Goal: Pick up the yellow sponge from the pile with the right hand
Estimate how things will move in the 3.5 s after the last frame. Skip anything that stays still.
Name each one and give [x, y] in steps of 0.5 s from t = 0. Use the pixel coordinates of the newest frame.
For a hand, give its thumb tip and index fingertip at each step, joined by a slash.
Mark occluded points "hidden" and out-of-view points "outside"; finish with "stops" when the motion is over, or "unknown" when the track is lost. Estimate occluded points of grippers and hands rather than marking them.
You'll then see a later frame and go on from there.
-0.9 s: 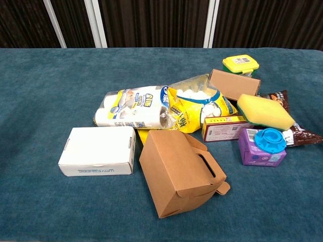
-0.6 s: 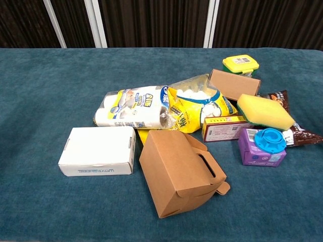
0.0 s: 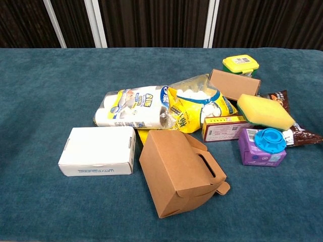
yellow and green sponge: [264, 112] [264, 112] [264, 112] [264, 112] [264, 112] [267, 113] [272, 102] [300, 37]
black five-fingered robot hand: outside outside [322, 99]/[291, 40] [282, 111]/[250, 58] [263, 118]/[234, 74] [258, 120]/[235, 88] [257, 104]/[239, 79] [297, 32]/[282, 15]

